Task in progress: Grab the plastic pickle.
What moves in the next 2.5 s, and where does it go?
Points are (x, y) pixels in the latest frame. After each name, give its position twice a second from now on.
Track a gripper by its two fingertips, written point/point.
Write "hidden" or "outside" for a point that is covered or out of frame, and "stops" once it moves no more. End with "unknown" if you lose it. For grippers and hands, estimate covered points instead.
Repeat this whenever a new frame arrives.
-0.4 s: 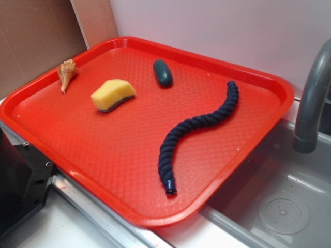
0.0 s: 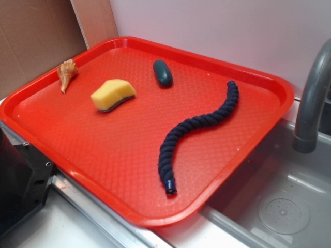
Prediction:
dark green plastic pickle: (163, 73) (163, 73) (159, 70) (149, 60) (140, 51) (132, 43)
robot's right gripper: outside (95, 37)/(134, 40) (150, 60)/(187, 54) (145, 75)/(180, 74) (150, 72)/(174, 75) (117, 30)/(139, 34)

